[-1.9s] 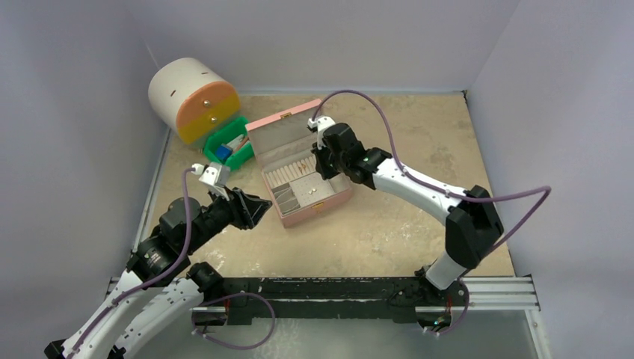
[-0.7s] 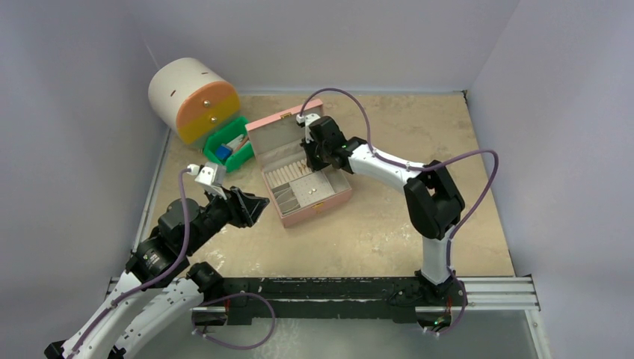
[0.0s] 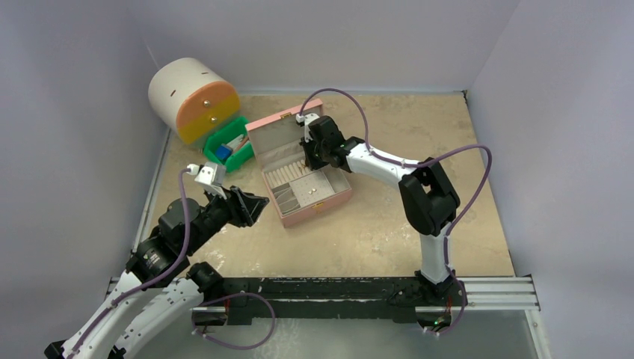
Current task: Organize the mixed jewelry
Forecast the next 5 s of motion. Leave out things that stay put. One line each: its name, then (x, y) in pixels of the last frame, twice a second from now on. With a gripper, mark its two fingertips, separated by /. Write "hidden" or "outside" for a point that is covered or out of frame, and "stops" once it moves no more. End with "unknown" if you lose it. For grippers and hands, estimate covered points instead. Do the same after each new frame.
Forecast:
robot's right gripper: (308, 163)/(308, 163) (308, 163)/(308, 163) (308, 163)/(308, 163) (309, 161)/(310, 161) (314, 153)/(318, 152) (311, 152)/(311, 152) (305, 158)/(305, 158) stops

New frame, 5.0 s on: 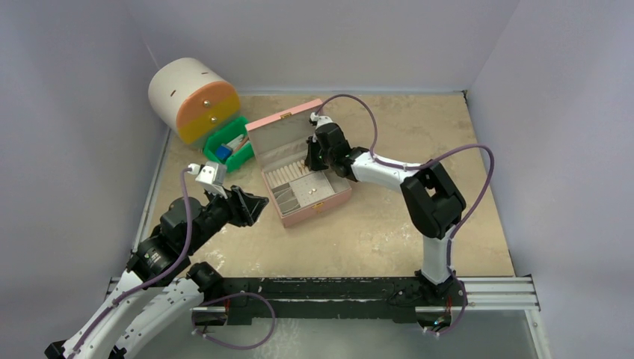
pink jewelry box: (298, 164) (298, 164) (298, 164) (298, 164) (298, 164) (298, 164) (298, 164) (300, 165) (304, 173) (307, 184) (307, 184)
robot's left gripper: (254, 194)/(267, 198) (254, 194)/(267, 198) (254, 194)/(267, 198) (254, 194)/(268, 197) (243, 185)/(259, 185) (235, 143)/(253, 141) (244, 116)/(245, 115) (260, 111)/(261, 110) (277, 133)/(278, 133) (292, 173)/(293, 173) (295, 193)/(296, 193)
robot's right gripper: (307, 162)/(307, 162) (308, 160)/(308, 160) (308, 154)/(308, 154) (312, 157)/(312, 157) (334, 170)/(337, 169) (354, 186)/(357, 185) (362, 199)/(365, 198) (366, 205)/(369, 204) (365, 208)/(368, 207) (357, 205)/(359, 204) (339, 182)/(339, 182)

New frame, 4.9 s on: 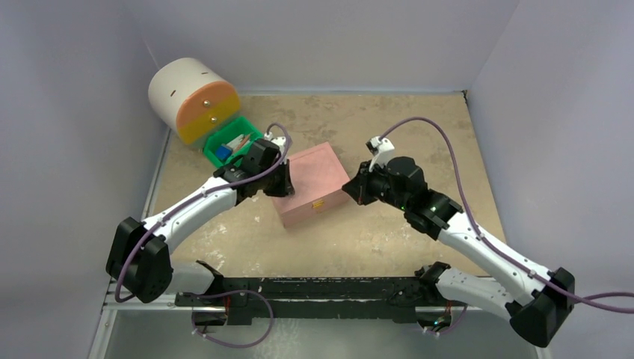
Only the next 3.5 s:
robot's left gripper: (293, 192)/(294, 192) (298, 195)/(298, 195) (297, 197)/(298, 197) (298, 197)/(298, 197) (282, 198)/(291, 199) (240, 166)/(266, 165) (236, 177)/(262, 173) (231, 179)/(253, 175)
robot's right gripper: (343, 186)/(343, 186) (322, 168)/(322, 168) (310, 187)/(310, 187) (312, 190)/(312, 190) (326, 192)/(333, 190) (363, 174)/(391, 175) (385, 185)/(411, 190) (396, 190)/(421, 195)

